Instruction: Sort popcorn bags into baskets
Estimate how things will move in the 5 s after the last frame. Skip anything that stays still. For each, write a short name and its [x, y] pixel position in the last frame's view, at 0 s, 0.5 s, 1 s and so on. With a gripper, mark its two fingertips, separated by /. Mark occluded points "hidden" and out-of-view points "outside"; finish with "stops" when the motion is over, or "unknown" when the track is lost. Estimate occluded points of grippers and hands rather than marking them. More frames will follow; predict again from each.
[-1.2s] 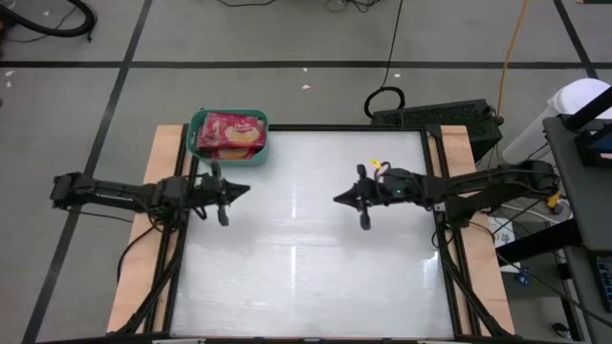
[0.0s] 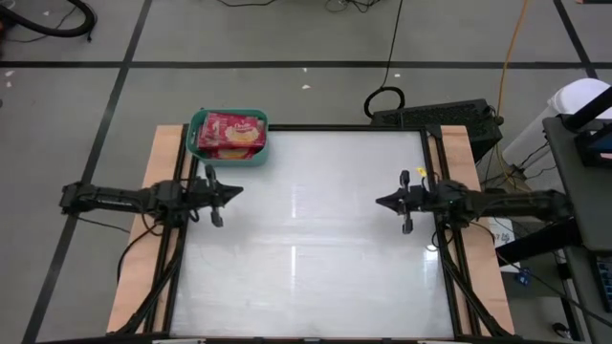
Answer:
robot's left gripper: [244, 190]/[244, 190] [241, 190]/[241, 190] [239, 190]/[239, 191] [240, 201]/[240, 201] [240, 203]/[240, 203] [240, 194]/[240, 195] stops
robot's right gripper: [375, 202]/[375, 202] [383, 203]/[383, 203] [385, 209]/[385, 209] stops

